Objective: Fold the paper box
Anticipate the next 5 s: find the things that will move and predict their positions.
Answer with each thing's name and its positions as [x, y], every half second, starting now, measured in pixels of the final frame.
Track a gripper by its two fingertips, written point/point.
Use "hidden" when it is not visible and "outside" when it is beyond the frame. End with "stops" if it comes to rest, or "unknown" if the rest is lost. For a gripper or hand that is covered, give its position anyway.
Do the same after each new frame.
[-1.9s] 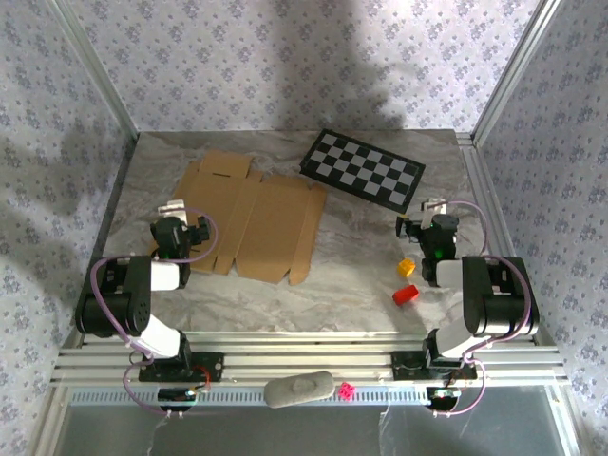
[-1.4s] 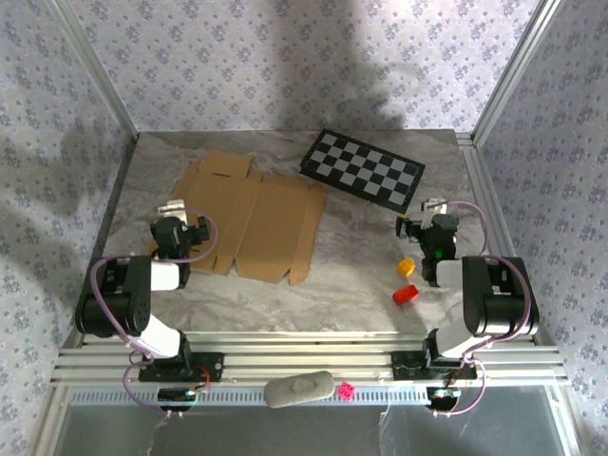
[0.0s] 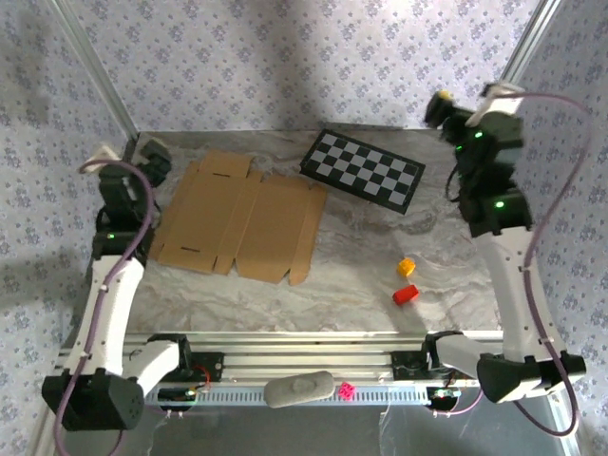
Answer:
brown cardboard box: [241, 219] [241, 219] [242, 224] [244, 229] [244, 230] [264, 197] [303, 136] [328, 100] [286, 168] [283, 177] [285, 177]
robot's left gripper: [130, 172]/[155, 147] [205, 239]/[211, 230] [213, 255]/[216, 251] [229, 234]/[234, 230] [235, 248]/[238, 246] [220, 234]/[232, 224] [199, 190]/[211, 174] [210, 170]/[222, 151] [196, 193]/[212, 173] [189, 172]/[210, 155] [205, 155]/[227, 145]
robot's right gripper: [443, 98]/[487, 112] [325, 219]/[344, 222] [313, 234]/[329, 239] [308, 240]/[322, 246] [297, 242]/[308, 249] [305, 219]/[305, 219] [345, 154]/[346, 154] [309, 201]/[309, 200] [315, 232]/[316, 232] [314, 239]/[314, 239] [314, 241]/[315, 240]

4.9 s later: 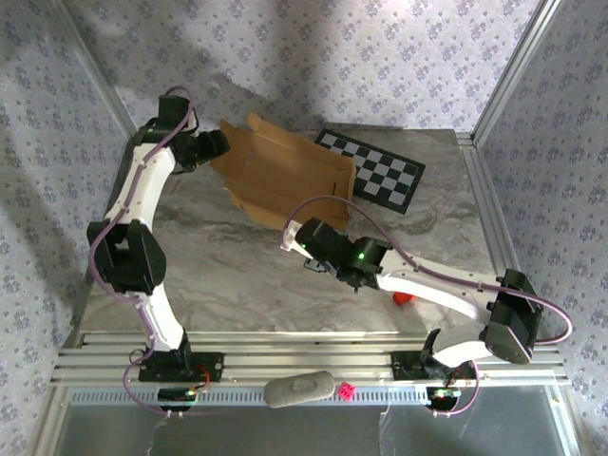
brown cardboard box: [284, 177] [290, 178] [297, 168] [303, 165] [305, 175] [308, 184] [306, 192] [301, 199] [296, 205] stops
robot's left gripper: [202, 160]/[224, 148] [229, 147]/[229, 147] [235, 103]/[235, 103] [255, 132]/[255, 132] [266, 152]/[267, 152] [266, 155]/[266, 156] [255, 163]/[260, 167] [187, 158]/[204, 150] [223, 149]/[227, 129] [251, 164]/[256, 145] [245, 158]/[250, 137]
robot's right gripper: [314, 240]/[314, 240] [318, 238]/[318, 237] [333, 179]/[367, 171] [363, 127]/[373, 157] [342, 113]/[344, 143] [344, 113]/[343, 135] [331, 129]/[331, 129] [321, 141]/[320, 141] stops

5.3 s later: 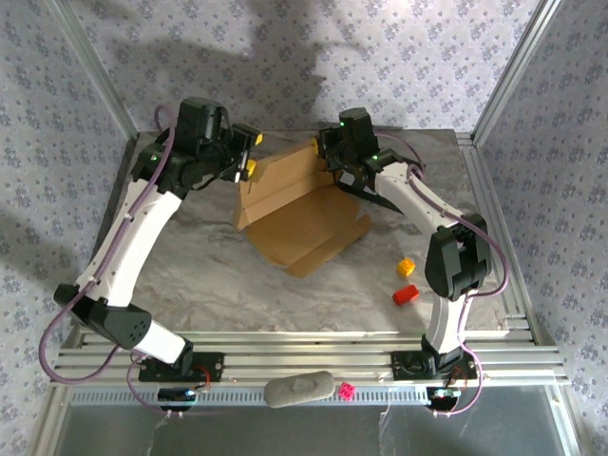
brown cardboard box: [300, 206] [299, 207] [292, 210] [273, 216] [270, 218] [269, 218] [279, 212] [290, 206] [300, 199] stops
robot's left gripper: [253, 161]/[258, 140] [264, 172]/[270, 154] [263, 165]/[263, 165] [233, 175]/[233, 175] [232, 179]/[232, 179] [190, 182]/[200, 167] [202, 232]/[211, 225] [200, 210]/[210, 204] [223, 195]/[226, 191] [237, 194]/[241, 189] [239, 200]/[247, 196]
robot's right gripper: [316, 142]/[316, 143] [314, 143]/[314, 143] [314, 148]/[314, 149] [305, 149]/[307, 173] [288, 148]/[289, 158] [301, 157]/[301, 158] [325, 153]/[325, 154] [338, 150]/[338, 150] [344, 141]/[344, 141] [341, 138]/[341, 138] [339, 137]/[339, 138]

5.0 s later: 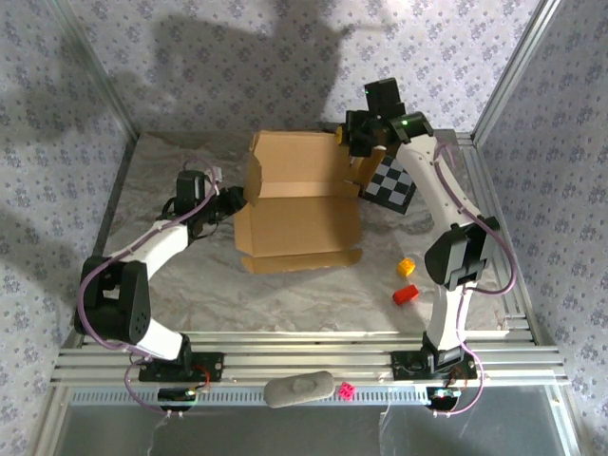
brown cardboard box: [304, 199] [304, 210] [304, 218] [304, 219] [299, 226] [285, 228] [281, 232] [291, 237] [292, 232] stops
robot's left gripper: [239, 201]/[247, 196] [200, 207]/[215, 202] [219, 206]/[238, 209] [227, 189]/[236, 191] [226, 189]/[229, 189] [169, 196]/[187, 190] [169, 230]/[178, 225] [196, 236]/[205, 233] [212, 241]/[223, 239] [222, 230]/[234, 229] [224, 227]/[238, 226]
robot's right gripper: [339, 137]/[339, 138] [342, 152]/[342, 152] [337, 156]/[337, 156] [336, 155]/[336, 156] [328, 164]/[328, 164] [311, 161]/[311, 161] [279, 167]/[279, 168] [279, 167]/[280, 168] [280, 159]/[280, 159] stops

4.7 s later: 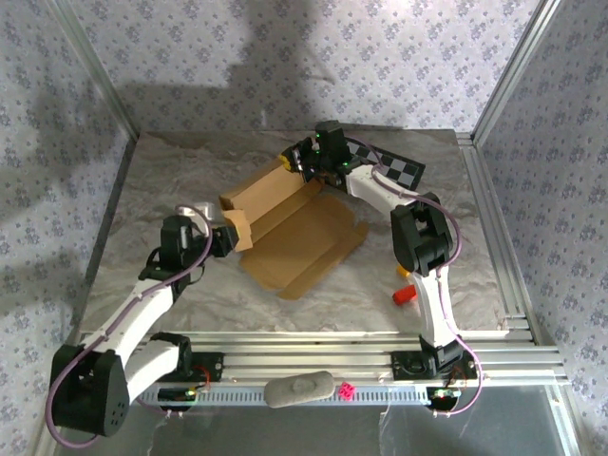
brown cardboard box: [293, 226] [294, 230] [290, 232] [287, 231] [286, 230] [285, 230] [283, 230] [278, 232] [273, 233] [271, 232] [275, 227]
robot's left gripper: [223, 230]/[236, 229] [224, 228]/[238, 227] [222, 229]/[236, 227] [219, 229]/[237, 226] [216, 227]/[236, 224] [220, 226]/[232, 225] [221, 224]/[222, 224] [215, 221]/[223, 219] [213, 219]/[213, 219] [210, 212]/[211, 212] [203, 209]/[215, 206]
robot's right gripper: [281, 158]/[281, 158] [281, 164]/[281, 165] [280, 166]/[280, 167] [279, 168]/[279, 168] [279, 166]/[279, 167] [279, 167]/[279, 167] [283, 167]/[283, 168] [282, 169]/[282, 170] [282, 172]/[282, 173] [281, 175]/[281, 175] [279, 168]/[279, 168]

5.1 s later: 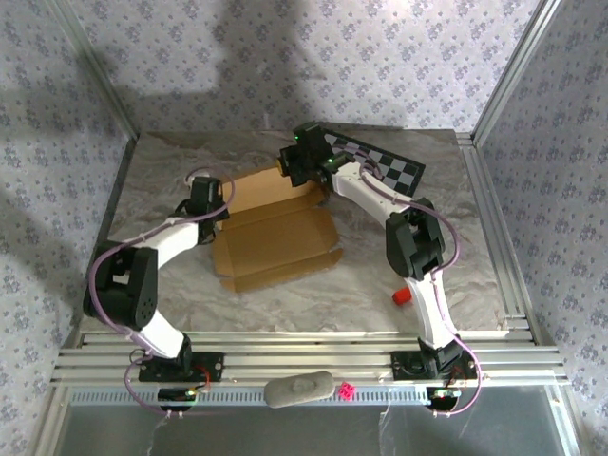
brown cardboard box: [275, 226] [274, 224] [273, 222] [269, 221] [275, 214] [280, 221] [278, 226] [279, 227] [280, 227] [281, 226] [281, 214]
robot's left gripper: [205, 206]/[216, 204] [211, 199]/[212, 198] [211, 199]/[212, 198] [200, 200]/[202, 200] [207, 189]/[209, 189] [214, 191]/[215, 191] [213, 193]/[215, 193] [213, 193]/[215, 192] [215, 193]/[217, 193] [215, 193]/[217, 193] [207, 186]/[208, 185]
robot's right gripper: [279, 166]/[279, 167] [276, 159]/[276, 159] [275, 158]/[275, 159] [292, 148]/[301, 171] [333, 131]/[337, 139] [331, 135]/[336, 143] [320, 126]/[327, 136] [320, 141]/[330, 152] [313, 145]/[323, 155] [312, 152]/[312, 152] [350, 144]/[361, 162]

